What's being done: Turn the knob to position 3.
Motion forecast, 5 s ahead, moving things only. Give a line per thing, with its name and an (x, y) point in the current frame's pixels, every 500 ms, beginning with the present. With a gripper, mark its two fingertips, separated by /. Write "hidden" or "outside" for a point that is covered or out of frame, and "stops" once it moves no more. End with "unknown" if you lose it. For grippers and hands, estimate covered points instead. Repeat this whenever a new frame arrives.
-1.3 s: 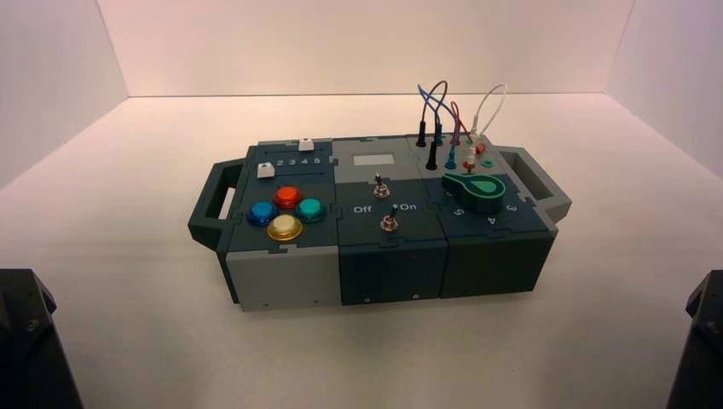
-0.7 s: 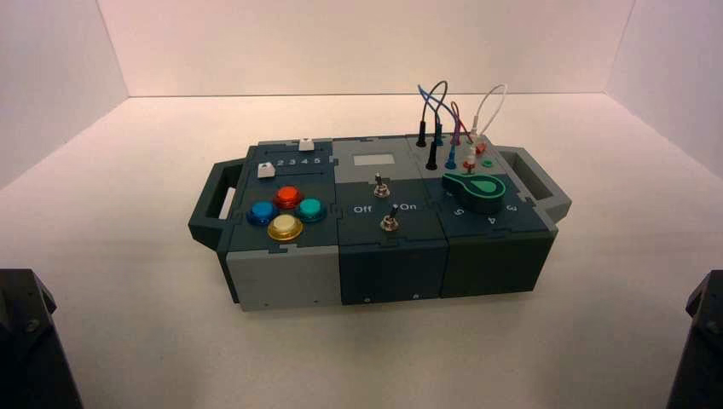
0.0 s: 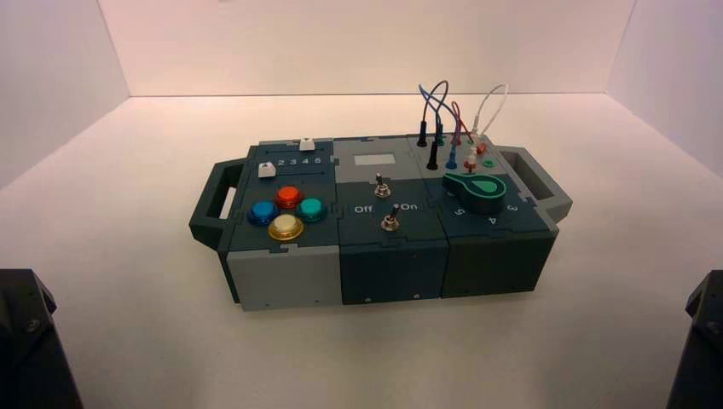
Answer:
right gripper: outside outside outside (461, 156)/(466, 157) (454, 158)/(460, 159) (448, 159)/(453, 160) (447, 166)/(453, 167) (447, 173)/(452, 174) (443, 178)/(448, 179) (445, 188)/(451, 190) (452, 202)/(458, 203)

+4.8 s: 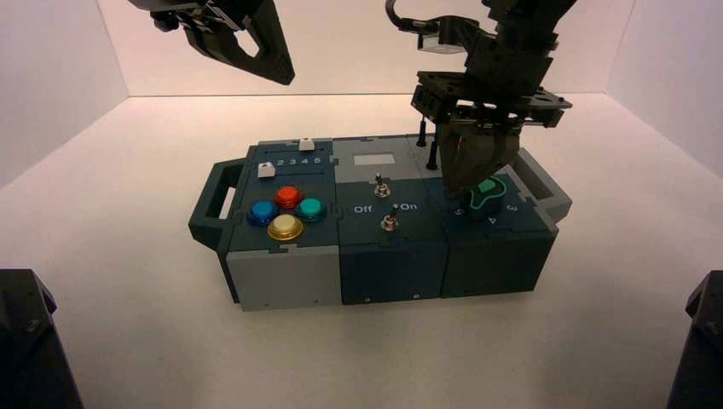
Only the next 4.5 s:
left gripper: (287, 85)/(291, 80) (288, 83)/(292, 79) (289, 84)/(293, 79) (290, 86)/(294, 82) (291, 89)/(296, 85) (298, 97)/(303, 92) stops
right gripper: (446, 198)/(452, 199) (460, 206)/(466, 207) (473, 211)/(479, 213) (484, 214)/(490, 215) (494, 216)/(500, 217) (497, 219)/(503, 220) (505, 222)/(511, 223) (518, 221)/(524, 222) (523, 209)/(528, 210) (536, 185)/(541, 186)

